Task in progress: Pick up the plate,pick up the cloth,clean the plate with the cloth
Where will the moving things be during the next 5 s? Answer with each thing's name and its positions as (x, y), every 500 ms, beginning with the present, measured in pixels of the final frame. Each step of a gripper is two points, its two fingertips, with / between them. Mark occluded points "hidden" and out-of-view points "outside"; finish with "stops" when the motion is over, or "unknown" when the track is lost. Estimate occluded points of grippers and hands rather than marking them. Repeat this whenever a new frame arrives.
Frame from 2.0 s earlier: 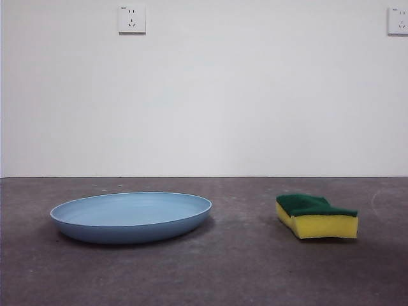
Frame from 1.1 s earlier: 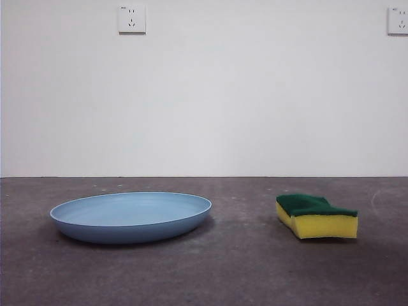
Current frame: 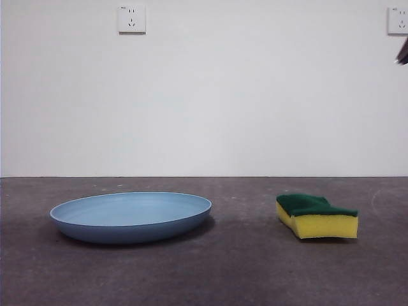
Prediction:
blue plate: (131, 217) (131, 217) (131, 217) (131, 216) (133, 193) (124, 94) (121, 92) (143, 115) (211, 109) (218, 113) (229, 100)
yellow and green sponge: (316, 217) (316, 217) (316, 217) (316, 217) (316, 217) (316, 217) (312, 206) (275, 108) (222, 93) (246, 114) (247, 81)
left gripper: outside (42, 115)/(19, 128) (82, 152)/(43, 165) (92, 211)/(57, 212) (83, 177)/(76, 177) (75, 79)/(69, 78) (72, 77)/(67, 75) (94, 98)/(89, 97) (153, 92)/(147, 91) (159, 90)/(153, 89) (165, 86)/(159, 85)
right gripper: (397, 61)/(401, 64) (362, 93)/(395, 109) (353, 91)/(402, 114) (351, 90)/(399, 114) (312, 96)/(356, 116) (290, 186)/(328, 190) (309, 199)/(320, 200) (277, 98)/(286, 99) (223, 82)/(233, 85) (247, 103)/(257, 105) (244, 73)/(252, 75)

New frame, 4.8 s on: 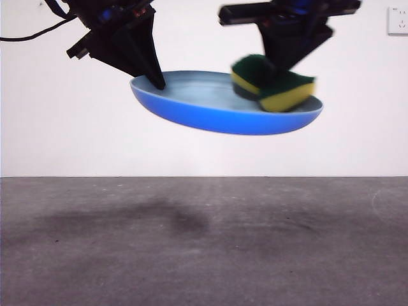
blue plate: (226, 103) (233, 95) (235, 105) (233, 90) (178, 170) (164, 198) (154, 215) stops
yellow and green sponge: (273, 84) (205, 77) (283, 119) (232, 62) (258, 15) (282, 20) (295, 79) (296, 189) (296, 209) (298, 210) (302, 212)
left gripper: (162, 88)/(156, 87) (170, 83)/(164, 82) (171, 81)/(165, 80) (166, 84)/(161, 83) (129, 141)/(124, 140) (127, 172)/(108, 171) (120, 121)/(91, 125) (111, 5)/(82, 15) outside outside outside
right gripper: (270, 75)/(278, 76) (202, 71)/(211, 74) (282, 109)/(292, 110) (235, 55)/(243, 57) (257, 2)/(265, 4) (282, 7)/(290, 9) (294, 67)/(303, 69) (288, 180)/(305, 181) (280, 208)/(321, 205) (282, 155)/(323, 155) outside

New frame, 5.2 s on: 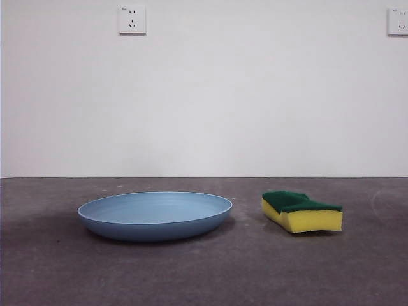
right gripper: outside (355, 33)/(358, 37) (359, 38)/(362, 43) (361, 40)/(364, 45) (361, 40)/(364, 45) (361, 40)/(364, 45) (361, 40)/(364, 45) (361, 40)/(364, 45) (361, 40)/(364, 45) (390, 26)/(393, 31) outside

